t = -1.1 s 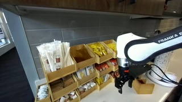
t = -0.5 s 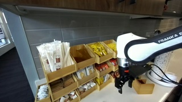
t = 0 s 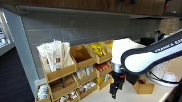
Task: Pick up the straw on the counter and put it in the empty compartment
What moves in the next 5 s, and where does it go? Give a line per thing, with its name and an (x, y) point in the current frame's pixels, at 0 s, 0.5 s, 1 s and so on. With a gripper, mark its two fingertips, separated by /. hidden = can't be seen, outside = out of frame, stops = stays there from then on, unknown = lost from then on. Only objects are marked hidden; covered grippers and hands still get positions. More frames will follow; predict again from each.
thin brown straw: hidden hidden hidden hidden hidden hidden hidden hidden (105, 80) (100, 68) (93, 57)
gripper: (120, 89)/(115, 97) (114, 92)/(110, 101) (109, 94)/outside (109, 99)/outside (107, 101)/outside outside outside (102, 91)/(102, 91) (95, 72)/(95, 72) (92, 63)/(92, 64) (88, 49)/(87, 49)

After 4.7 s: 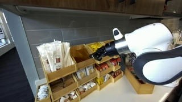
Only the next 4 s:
thin brown straw: (98, 63) (91, 54) (86, 49) (83, 49) (81, 52) (81, 54) (81, 55) stops
gripper: (90, 57)/(90, 57) (86, 47)/(86, 47) (83, 39)/(83, 40) (79, 41)/(79, 41) (80, 40)/(77, 42) (85, 37)/(77, 42) (89, 38)/(82, 44) (93, 40)/(87, 46) (97, 42)/(92, 48)

